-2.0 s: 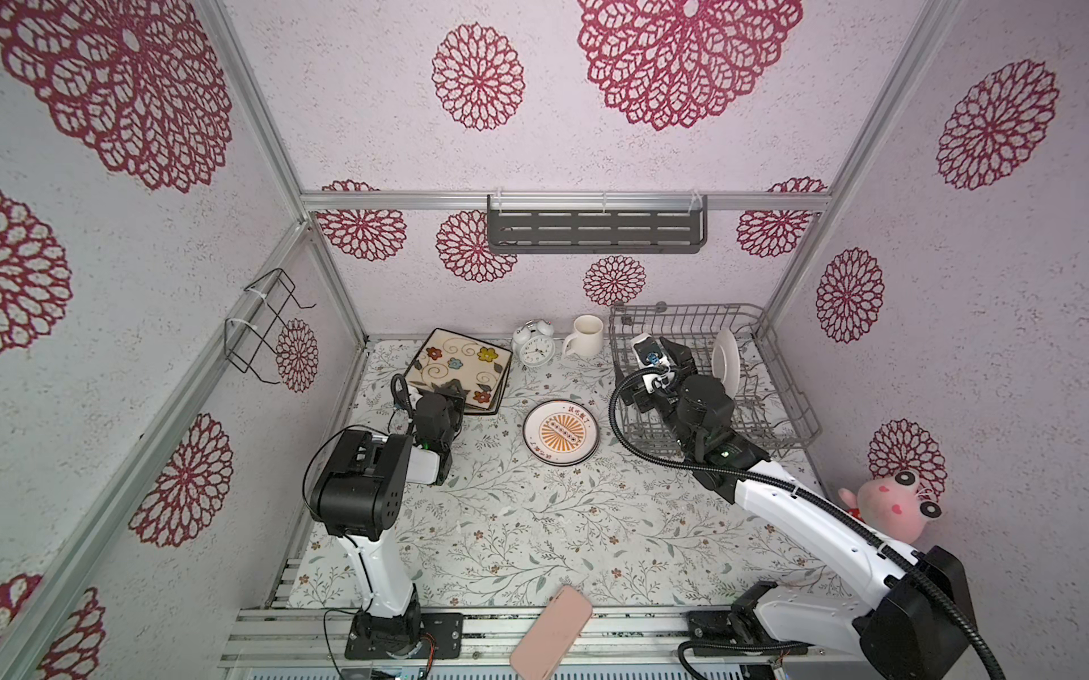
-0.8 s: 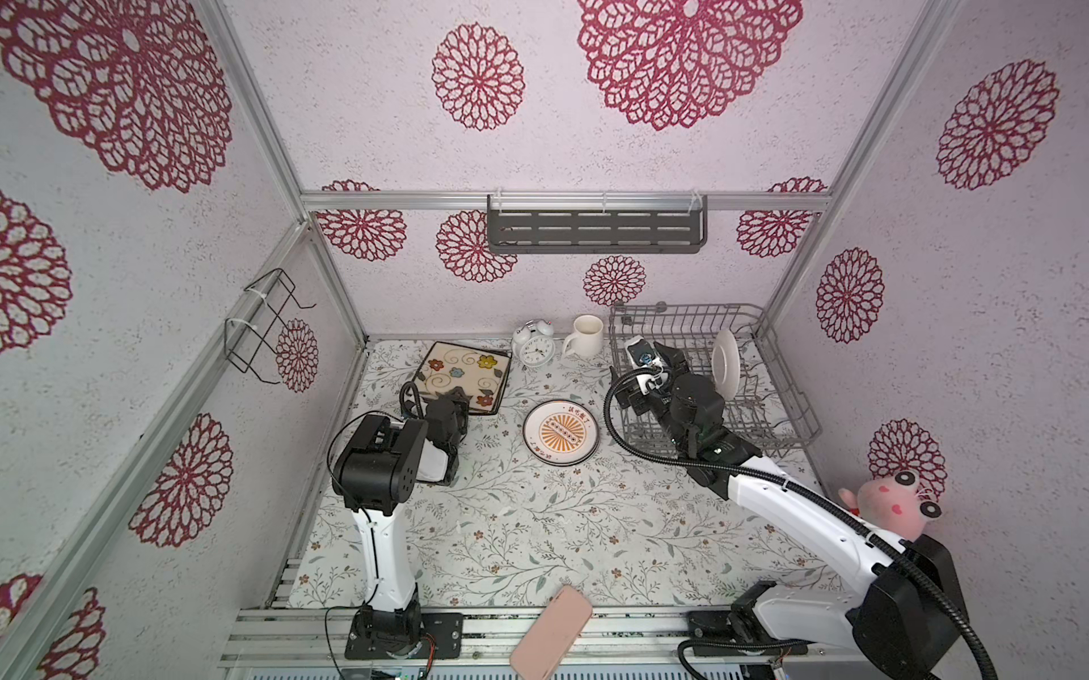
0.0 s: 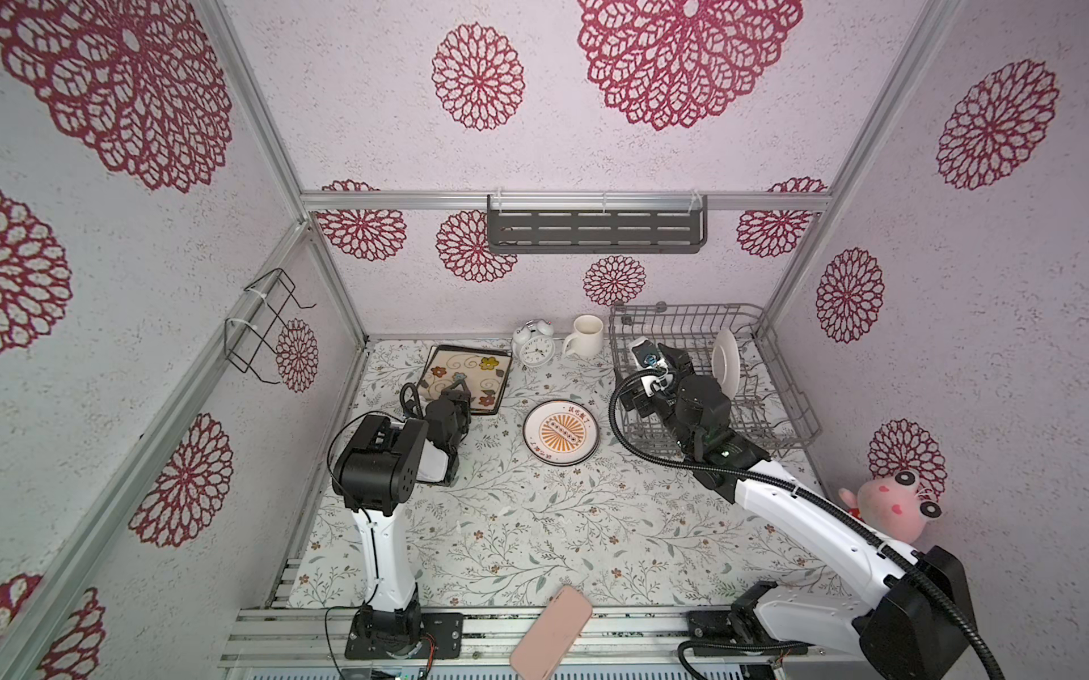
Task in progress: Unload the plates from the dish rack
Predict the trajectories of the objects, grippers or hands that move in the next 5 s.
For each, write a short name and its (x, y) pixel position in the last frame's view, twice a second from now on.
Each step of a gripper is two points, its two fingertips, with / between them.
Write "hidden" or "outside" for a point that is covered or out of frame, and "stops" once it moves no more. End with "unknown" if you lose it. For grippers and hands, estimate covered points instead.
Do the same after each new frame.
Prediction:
robot's left gripper: (463, 397)/(463, 381) (469, 398)/(468, 374) (475, 402)/(474, 379) (475, 403)/(475, 382) (471, 406)/(474, 383) (474, 406)/(477, 390) (473, 408)/(479, 385) (468, 411)/(478, 383) (468, 427)/(478, 397) (461, 399)/(480, 370) (471, 396)/(501, 371)
robot's right gripper: (617, 370)/(659, 347) (619, 371)/(662, 348) (620, 378)/(661, 355) (621, 379)/(660, 357) (623, 387)/(658, 366) (627, 395)/(661, 375) (631, 395)/(666, 376) (633, 396)/(668, 377) (637, 397)/(673, 378) (714, 379)/(758, 379) (733, 392)/(771, 401)

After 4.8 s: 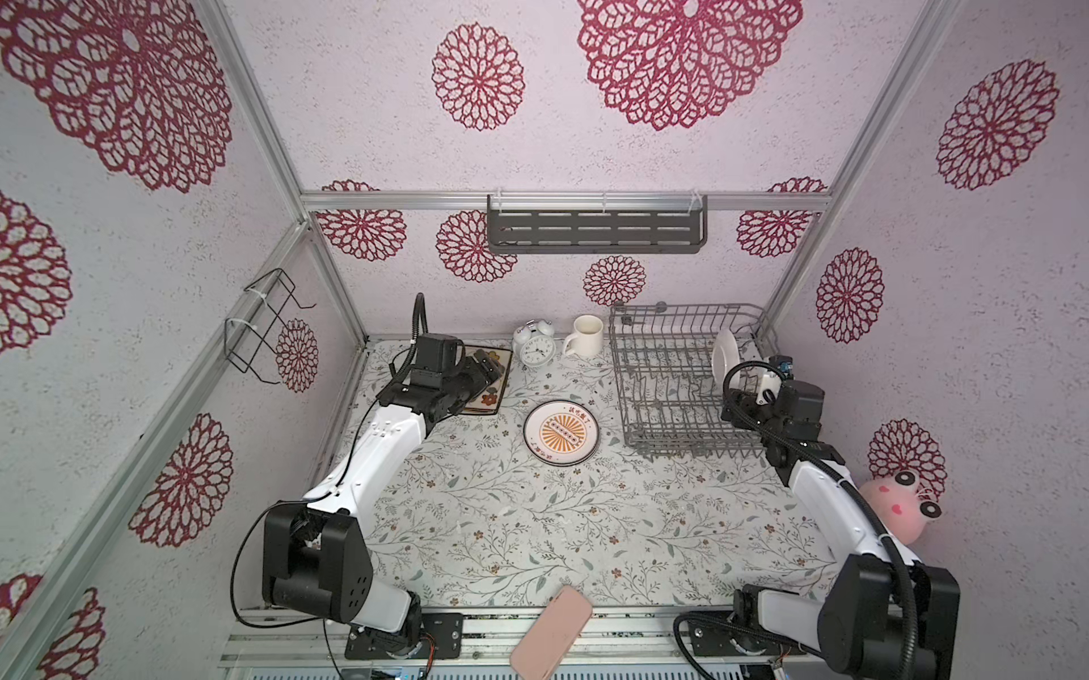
round white plate with orange pattern: (727, 362) (727, 362) (727, 362) (727, 362) (727, 362) (727, 362) (726, 362) (725, 359) (717, 343) (701, 318) (619, 350)
robot's left gripper: (470, 390)/(498, 365) (475, 393)/(506, 370) (476, 397)/(507, 373) (478, 398)/(510, 375) (481, 397)/(513, 374) (480, 396)/(512, 374) (478, 397)/(510, 375) (479, 398)/(511, 376) (480, 404)/(511, 382) (483, 393)/(515, 373) (476, 368)/(507, 350)
robot's right gripper: (725, 393)/(765, 400) (738, 388)/(773, 395) (733, 373)/(762, 375) (724, 371)/(749, 369) (721, 366)/(741, 364) (723, 367)/(732, 365) (722, 366)/(725, 366) (721, 367)/(724, 367) (727, 343)/(730, 342) (700, 331)/(703, 330) (606, 365)/(608, 361)

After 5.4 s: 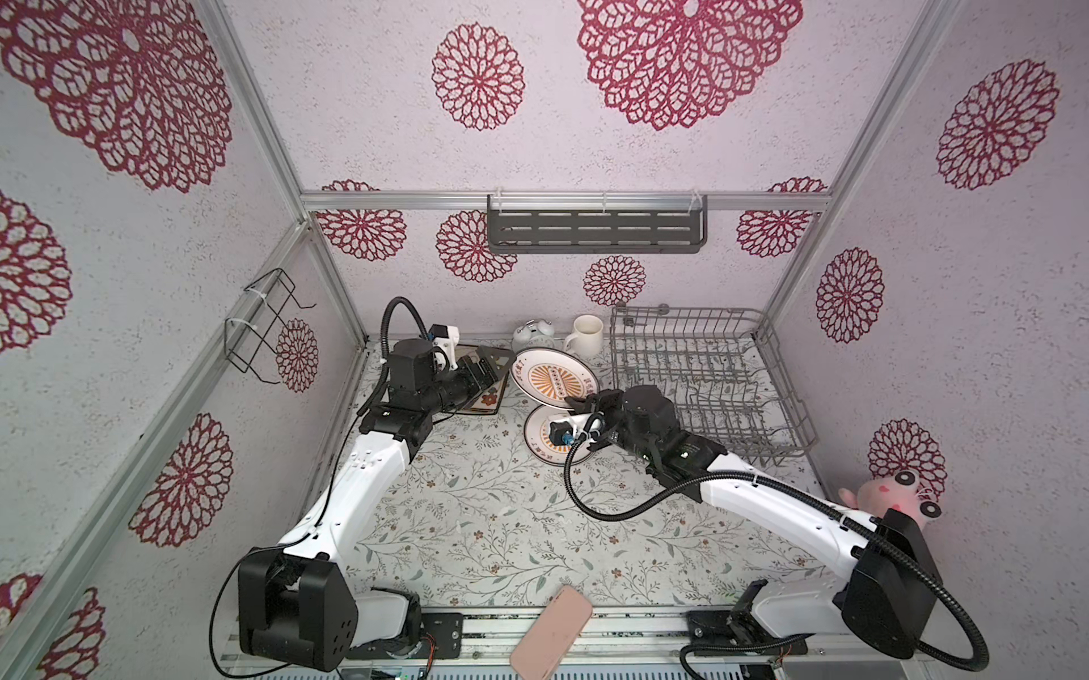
round white plate with orange pattern: (555, 376) (541, 377) (536, 377) (535, 379) (539, 387) (546, 399) (552, 410) (557, 417) (559, 422) stops
robot's left gripper: (492, 378)/(514, 356) (501, 383)/(515, 366) (511, 387)/(516, 379) (512, 385)/(514, 382) (518, 390)/(520, 387) (522, 397)/(523, 394) (530, 412)/(533, 409) (537, 421)/(540, 418) (537, 426)/(540, 423) stops
robot's right gripper: (567, 402)/(568, 398) (552, 404)/(552, 400) (548, 404)/(547, 401) (546, 402)/(546, 399) (552, 411)/(550, 390) (563, 429)/(568, 387) (615, 392)/(654, 353) (618, 398)/(658, 362) (620, 398)/(660, 364) (631, 390)/(676, 364) (634, 387)/(677, 368)

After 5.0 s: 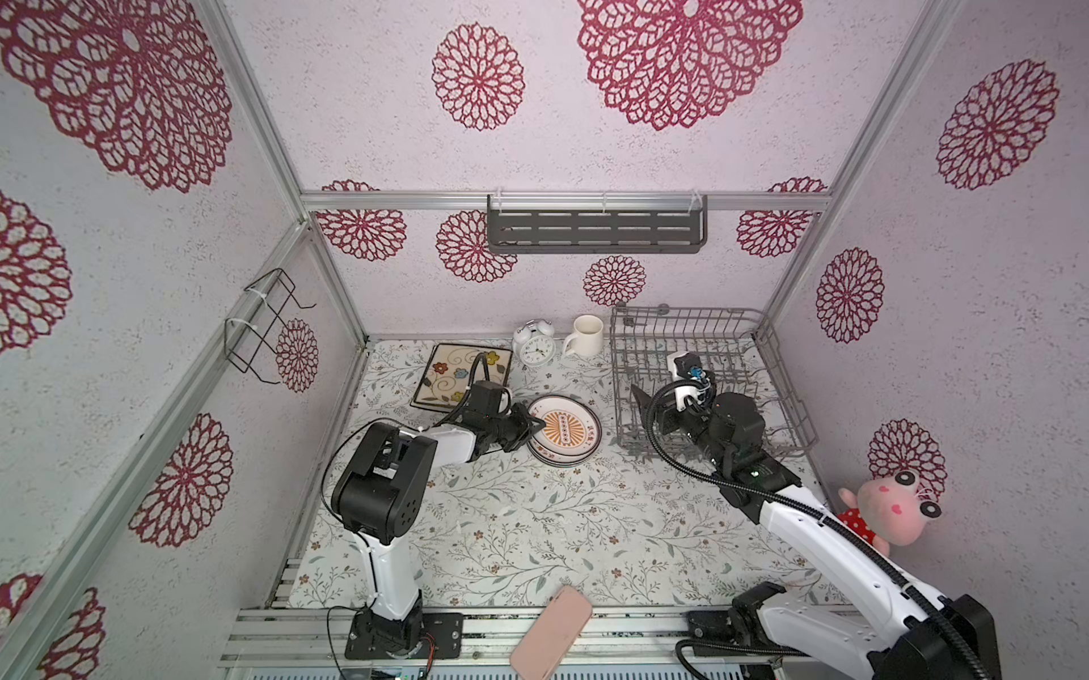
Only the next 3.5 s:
robot's left gripper: (543, 427)/(545, 425) (540, 438)/(547, 429) (534, 439)/(558, 415) (518, 436)/(551, 416) (493, 440)/(531, 424) (349, 434)/(390, 412) (365, 437)/(406, 421) (365, 427)/(407, 412)
robot's right gripper: (634, 387)/(677, 368) (635, 386)/(679, 368) (635, 387)/(679, 369) (636, 388)/(680, 370) (645, 391)/(690, 376) (702, 426)/(748, 433) (703, 420)/(749, 425) (709, 419)/(754, 428)

